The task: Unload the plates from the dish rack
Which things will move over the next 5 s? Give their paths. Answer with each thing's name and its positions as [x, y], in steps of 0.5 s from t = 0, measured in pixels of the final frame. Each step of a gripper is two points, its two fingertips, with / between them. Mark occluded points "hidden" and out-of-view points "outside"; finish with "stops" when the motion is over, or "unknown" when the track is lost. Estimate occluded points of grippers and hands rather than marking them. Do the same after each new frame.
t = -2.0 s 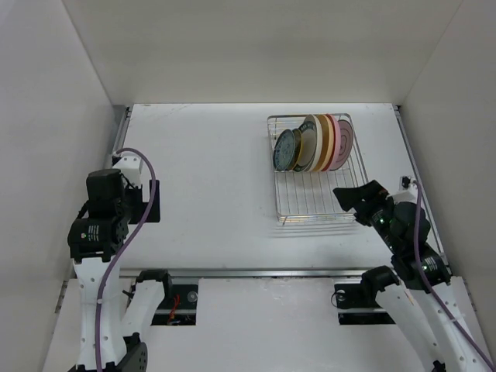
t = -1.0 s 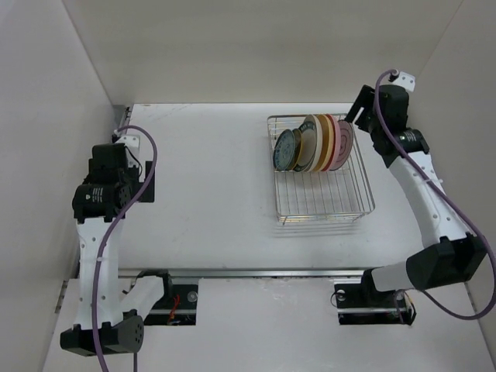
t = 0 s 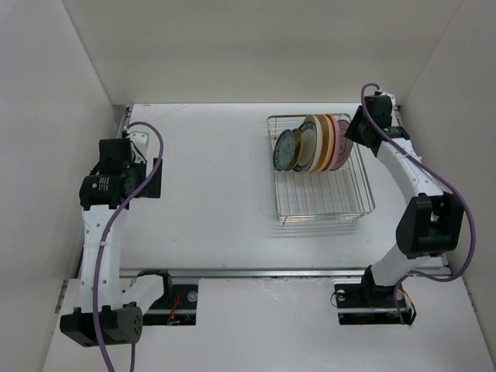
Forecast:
white plate with thin dark rim: [339, 145] [346, 130] [359, 104] [253, 139] [213, 175] [207, 178] [204, 184] stops
robot's left gripper: [118, 185]/[154, 188] [118, 185]/[154, 188] [126, 182]/[161, 186] [165, 167]/[192, 172] [177, 173]/[193, 175] [186, 178]/[189, 179] [183, 184]/[186, 183] [187, 187]/[191, 184] [167, 191]/[187, 183] [152, 178]/[175, 173] [151, 184]/[174, 179]
robot's right gripper: [350, 133]/[358, 137] [350, 141]/[352, 142] [390, 107]/[390, 107] [272, 132]/[272, 132] [226, 162]/[226, 162] [222, 166]/[226, 164] [283, 110]/[299, 111] [337, 114]/[357, 121] [335, 128]/[348, 130] [333, 132]/[344, 134] [333, 137]/[343, 138]

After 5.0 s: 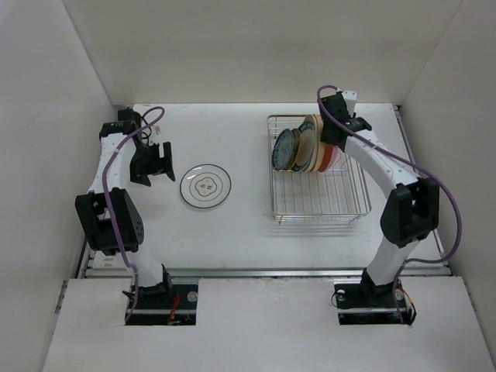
pink plate: [328, 143] [332, 138] [338, 95] [223, 179] [208, 179] [201, 168] [187, 139] [166, 136] [157, 144] [157, 149] [157, 150]
robot's left gripper: [151, 184]/[174, 179] [150, 184]/[173, 179] [163, 174]/[184, 171] [168, 169]/[190, 172] [183, 184]/[185, 184] [184, 182]/[187, 182] [170, 157]/[172, 156] [148, 155]/[150, 152] [145, 165]/[149, 159] [144, 178]/[152, 169] [136, 163]/[147, 155]
robot's right gripper: [333, 137]/[343, 138] [348, 133]/[351, 134] [361, 91]/[365, 92] [239, 168]/[241, 167] [223, 168]/[225, 167] [221, 167]/[227, 163] [246, 131]/[261, 128] [289, 112]/[311, 115] [332, 117]/[350, 123] [325, 129]/[341, 133] [325, 137]/[333, 139]

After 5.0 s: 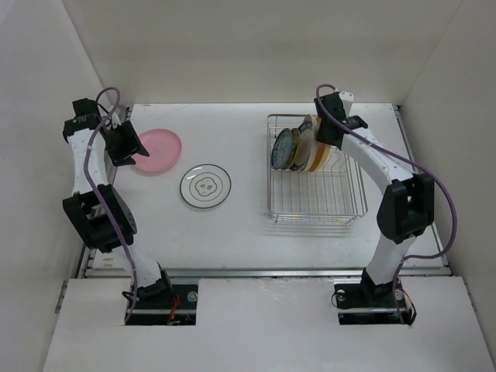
orange plate: [319, 143] [336, 116] [270, 122] [210, 175] [205, 170] [159, 141] [154, 143] [158, 146] stops
robot's left gripper: [136, 162]/[148, 155] [136, 158]/[154, 152] [174, 156]/[195, 158] [179, 172]/[199, 172] [186, 173]/[190, 173] [142, 152]/[145, 149] [138, 154]/[141, 150] [135, 169]/[148, 161] [130, 161]/[145, 156] [129, 154]/[146, 148] [133, 158]/[150, 152]
robot's right gripper: [326, 137]/[332, 139] [357, 115]/[360, 116] [290, 119]/[293, 119] [225, 164]/[227, 162] [220, 161]/[228, 157] [242, 127]/[257, 125] [249, 130]/[265, 128] [250, 131]/[266, 128] [307, 112]/[329, 118] [308, 128]/[326, 131] [324, 131]/[324, 131]

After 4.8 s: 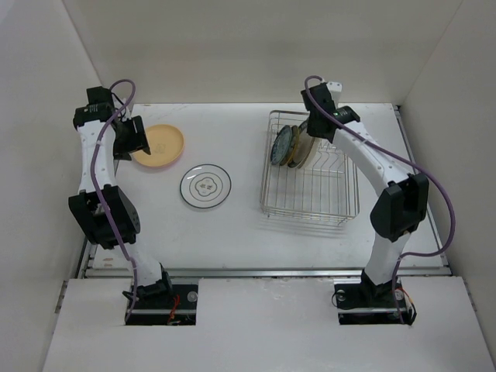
cream plate: [310, 141] [321, 129] [325, 100] [250, 143] [221, 158] [191, 143] [159, 141] stops
robot's left gripper: [132, 158]/[149, 153] [135, 159]/[152, 153] [146, 156]/[165, 150] [176, 146]/[196, 146] [193, 157]/[197, 157] [176, 151]/[179, 150] [136, 151]/[138, 149] [136, 164]/[143, 155] [136, 170]/[151, 163] [128, 156]/[144, 148] [136, 157]/[152, 150]
robot's right gripper: [319, 131]/[320, 131] [333, 127]/[335, 127] [365, 98]/[365, 98] [276, 131]/[276, 131] [242, 141]/[242, 141] [232, 141]/[246, 137] [238, 137]/[254, 134] [241, 140]/[257, 137] [243, 138]/[260, 135] [306, 127]/[326, 130] [312, 143]/[318, 144]

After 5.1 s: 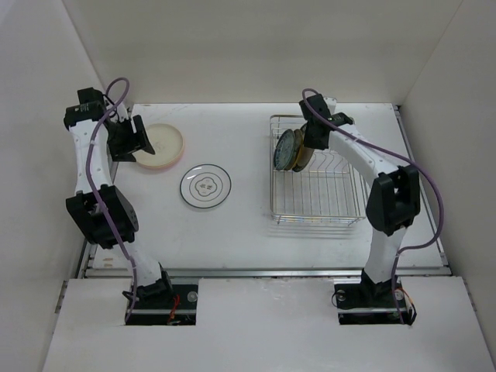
white plate with green lettered rim: [304, 146] [320, 126] [252, 142] [208, 169] [206, 170] [193, 175] [200, 182] [204, 185] stops
robot's left gripper: [136, 159]/[153, 152] [140, 161]/[159, 154] [170, 160]/[189, 156] [179, 167]/[196, 166] [188, 169]/[191, 169] [174, 176]/[176, 175] [180, 185]/[186, 182] [177, 190]/[192, 188] [173, 186]/[189, 187] [166, 167]/[183, 168] [165, 172]/[183, 172]
robot's right gripper: [313, 145]/[316, 146] [332, 123]/[333, 123] [271, 116]/[272, 116] [220, 164]/[220, 164] [218, 163]/[223, 162] [236, 142]/[250, 142] [246, 136]/[261, 136] [249, 140]/[264, 139] [278, 135]/[293, 137] [303, 137]/[311, 139] [306, 146]/[306, 146]

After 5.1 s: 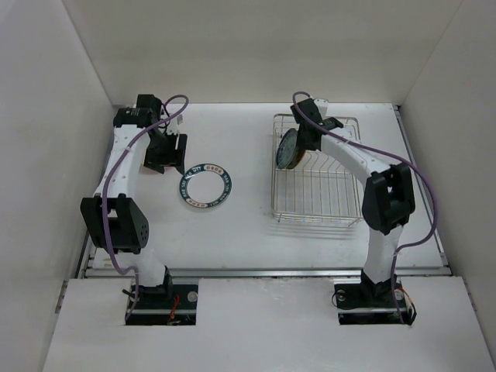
yellow patterned plate with brown rim: [295, 149] [290, 131] [237, 154] [209, 183] [209, 202] [218, 227] [229, 232] [234, 232] stops
robot's left gripper: [165, 172]/[183, 172] [174, 170]/[193, 170] [185, 169]/[204, 172] [195, 183]/[199, 184] [191, 200]/[193, 201] [206, 225]/[208, 226] [219, 222]/[222, 224] [219, 218]/[225, 222] [218, 217]/[228, 224] [219, 200]/[229, 208] [192, 162]/[209, 170]
robot's right gripper: [308, 145]/[308, 145] [334, 101]/[335, 102] [235, 169]/[235, 168] [219, 172]/[219, 172] [224, 173]/[234, 168] [267, 131]/[283, 132] [269, 140]/[286, 141] [271, 139]/[287, 141] [272, 141]/[288, 142] [274, 142]/[291, 143] [291, 129]/[309, 133]

